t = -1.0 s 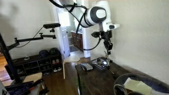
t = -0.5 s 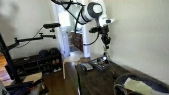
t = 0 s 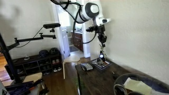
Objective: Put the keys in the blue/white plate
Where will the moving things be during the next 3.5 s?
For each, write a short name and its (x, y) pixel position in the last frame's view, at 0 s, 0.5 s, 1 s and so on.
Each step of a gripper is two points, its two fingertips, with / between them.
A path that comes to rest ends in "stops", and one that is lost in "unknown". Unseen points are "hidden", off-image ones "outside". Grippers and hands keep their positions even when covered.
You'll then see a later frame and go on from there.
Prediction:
bunch of keys with round tag: (102, 54) (100, 58) (99, 62) (100, 63) stops
gripper: (104, 47)/(104, 47) (101, 52)/(101, 52) (101, 58)/(100, 58) (104, 59)/(103, 59) (106, 61)/(103, 59) (107, 61)/(103, 57) (108, 60)/(103, 56) (108, 62)/(104, 57)

